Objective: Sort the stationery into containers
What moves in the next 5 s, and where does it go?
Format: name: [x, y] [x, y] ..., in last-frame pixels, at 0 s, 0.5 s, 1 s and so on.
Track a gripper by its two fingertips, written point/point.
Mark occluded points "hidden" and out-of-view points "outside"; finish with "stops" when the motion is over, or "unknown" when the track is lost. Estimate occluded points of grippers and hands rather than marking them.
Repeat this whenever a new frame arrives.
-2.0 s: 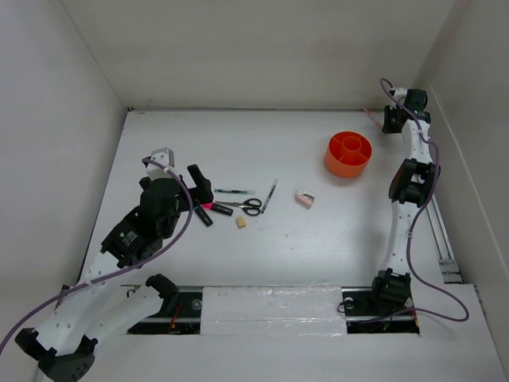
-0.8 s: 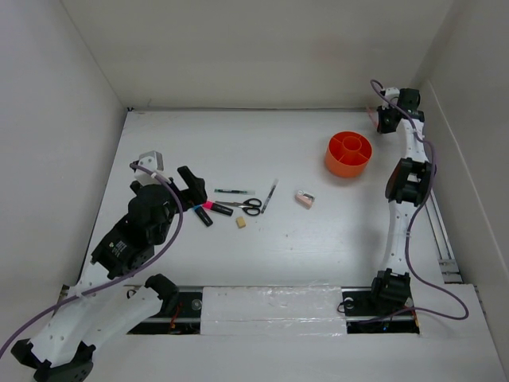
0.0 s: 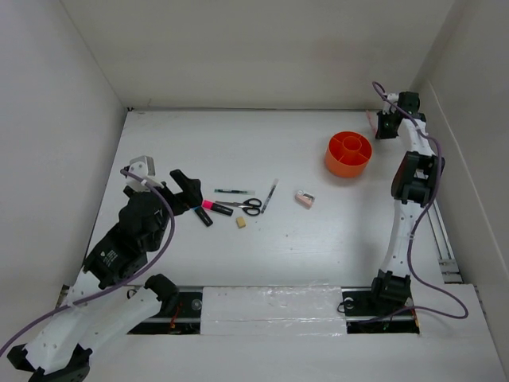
pink pen: [371, 123] [378, 119] [376, 104] [360, 102] [350, 110] [351, 117] [355, 127] [353, 128] [342, 124] [329, 122] [333, 114]
robot's right gripper: [376, 138]/[378, 138] [382, 133]/[383, 133] [376, 120]/[377, 121] [359, 118]/[361, 118] [354, 131]/[355, 131] [352, 138]/[354, 138] [349, 139]/[350, 140] [348, 146]/[349, 147] [334, 135]/[334, 137] [325, 132]/[324, 133] [320, 125]/[319, 127]

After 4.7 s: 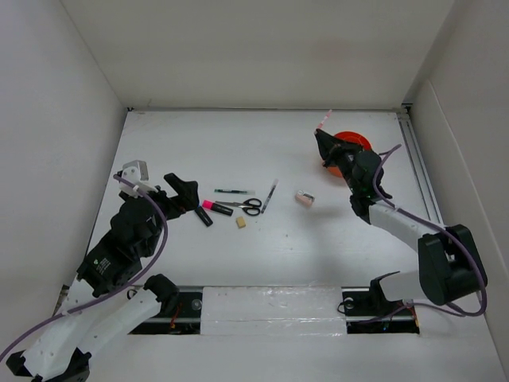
pink pen: [323, 123] [341, 108] [359, 94] [363, 74] [360, 104] [356, 122] [352, 133] [327, 147] [293, 161] [271, 170] [268, 172]
robot's left gripper: [165, 190]/[196, 182] [164, 190]/[194, 182] [164, 190]/[195, 181] [165, 191]/[195, 183] [167, 192]/[197, 185] [166, 192]/[196, 186] [167, 191]/[196, 186] [204, 180]/[230, 175] [257, 157]/[275, 158] [268, 158]/[279, 159] [271, 158]/[272, 158]
robot's right gripper: [317, 130]/[316, 131] [325, 125]/[324, 127] [348, 103]/[347, 104] [357, 97]/[358, 98] [362, 128]/[363, 128] [358, 143]/[360, 144] [354, 152]/[356, 152] [337, 153]/[339, 153] [304, 182]/[305, 181] [284, 194]/[285, 193] [278, 196]/[279, 195]

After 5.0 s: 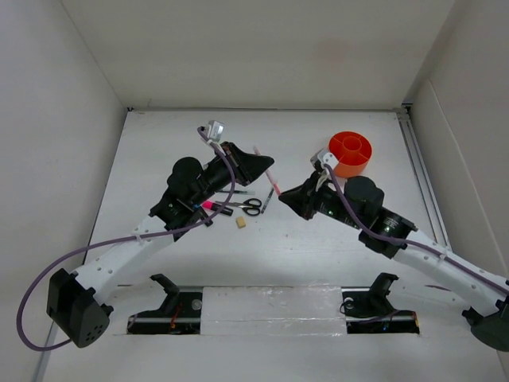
pink pen: [268, 172] [266, 177] [269, 186] [278, 177] [338, 131] [360, 121] [358, 123] [357, 128] [352, 134] [347, 141] [348, 141]
robot's left gripper: [271, 158]/[272, 158] [274, 168]/[275, 169] [277, 174]/[277, 175] [265, 157]/[280, 174] [188, 154]/[216, 143] [172, 191]/[204, 185] [175, 190]/[206, 184] [176, 190]/[207, 185] [176, 190]/[207, 185] [175, 190]/[206, 185] [162, 192]/[193, 181]
robot's right gripper: [278, 196]/[279, 195] [269, 200]/[280, 186] [260, 187]/[264, 183] [259, 185]/[260, 183] [342, 126]/[344, 125] [357, 113]/[358, 112] [352, 120]/[354, 119] [351, 129]/[352, 129] [351, 131]/[353, 129] [349, 132]/[357, 127] [289, 108]/[314, 100]

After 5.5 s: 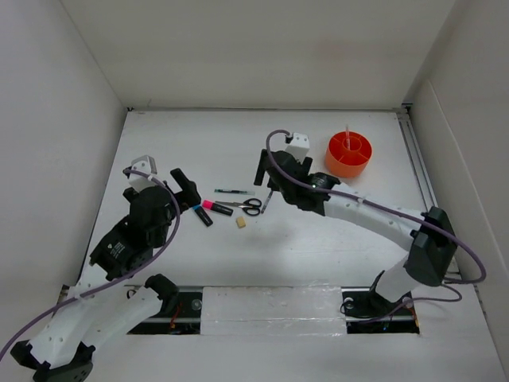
black pen with clear cap: [270, 197] [270, 197] [270, 197] [281, 184] [311, 151] [341, 118] [350, 119] [358, 127] [356, 131] [358, 122] [353, 119]
robot's right gripper: [261, 171]/[289, 175] [268, 180]/[289, 189] [262, 180]/[280, 188] [272, 191]/[274, 192] [277, 174]/[277, 174] [339, 110]/[340, 110] [343, 104]/[343, 104] [358, 123]/[358, 123] [356, 127]/[356, 127] [359, 117]/[359, 117] [353, 114]/[353, 114]

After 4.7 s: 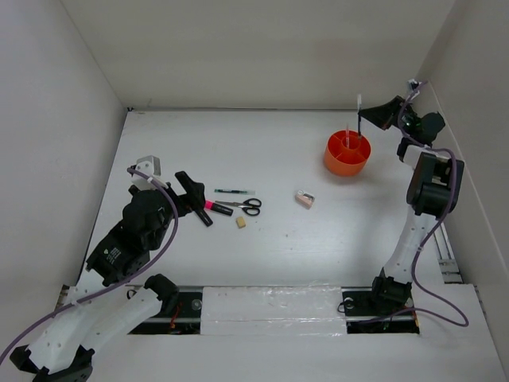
black pen with clear cap: [360, 116] [351, 121] [351, 127] [354, 134] [354, 143] [353, 143] hidden [353, 143] stops
robot's left gripper: [171, 191]/[202, 184] [172, 191]/[203, 184] [172, 191]/[203, 184] [173, 191]/[203, 185] [173, 191]/[204, 185] [172, 191]/[203, 185] [149, 200]/[179, 184] [144, 202]/[173, 184] stops
robot's right gripper: [359, 112]/[359, 112] [351, 116]/[351, 116] [350, 122]/[350, 122] [354, 131]/[354, 131] [357, 127]/[357, 127] [357, 119]/[359, 117] [278, 120]/[287, 101] [230, 181]/[233, 168] [225, 194]/[228, 179] [219, 195]/[221, 183] [225, 195]/[227, 187]

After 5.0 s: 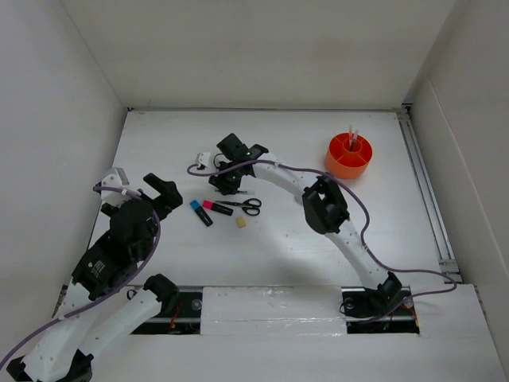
green pen: [235, 191] [246, 182] [305, 132] [346, 120] [352, 127] [354, 117] [353, 123] [352, 129] [351, 131] [350, 133] [349, 139]
robot's left gripper: [144, 199]/[173, 182] [143, 199]/[171, 182] [144, 199]/[173, 182] [152, 196]/[182, 182] [155, 194]/[186, 182] [158, 193]/[188, 181] [161, 193]/[191, 182] [161, 193]/[192, 183] stops
robot's right gripper: [225, 195]/[227, 187] [230, 189]/[230, 188] [286, 107]/[286, 107] [352, 107]/[352, 107] [354, 115]/[354, 114] [355, 104]/[355, 104] [355, 112]/[355, 112] [353, 116]/[353, 116] [351, 118]/[351, 118] [349, 124]/[349, 124] [348, 125]/[349, 124]

